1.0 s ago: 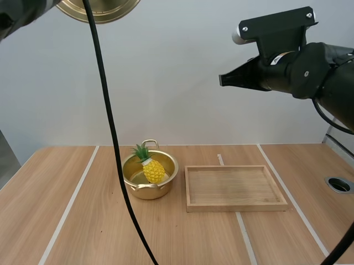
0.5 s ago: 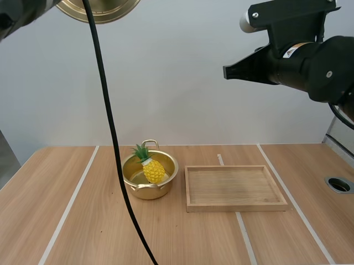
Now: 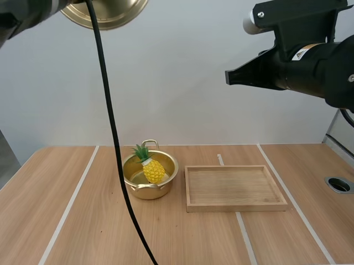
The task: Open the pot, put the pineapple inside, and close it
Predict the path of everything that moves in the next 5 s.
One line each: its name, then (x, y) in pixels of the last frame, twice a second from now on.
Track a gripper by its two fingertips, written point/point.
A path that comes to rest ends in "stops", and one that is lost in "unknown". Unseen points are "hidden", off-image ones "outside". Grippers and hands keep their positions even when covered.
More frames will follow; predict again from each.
gold pot lid with black knob: (104, 0) (134, 52) (147, 97) (147, 120) (147, 143) (146, 162) (147, 164) stops
left gripper: outside (127, 45)/(136, 47) (141, 91)/(149, 93) (141, 114)/(150, 116) (142, 137)/(151, 140) (142, 157)/(150, 160) (143, 159)/(151, 162) (141, 159)/(154, 162) (138, 158)/(158, 162) (134, 140)/(158, 145) (131, 112)/(157, 116)
right gripper: (261, 55)/(305, 51) (259, 66)/(303, 61) stops

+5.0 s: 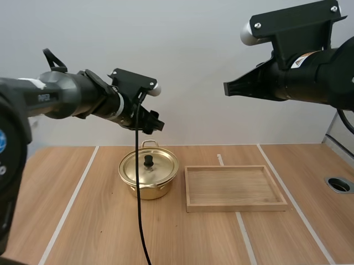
left gripper: (131, 112)/(157, 116) (103, 63)/(139, 66) (75, 15)/(121, 17) (34, 20)/(94, 17) (13, 52)/(83, 43) (20, 102)/(86, 94) (36, 157)/(88, 155) (36, 159)/(88, 155) (45, 171)/(94, 168) (59, 192)/(102, 189) (62, 196)/(104, 193)
right gripper: (259, 67)/(303, 61) (263, 60)/(307, 56) (266, 53)/(312, 50) (268, 47)/(315, 46) (275, 41)/(327, 41) (270, 79)/(323, 80) (253, 149)/(304, 150) (252, 152)/(303, 153) (252, 168)/(299, 168) (252, 193)/(293, 191) (251, 200)/(291, 196)

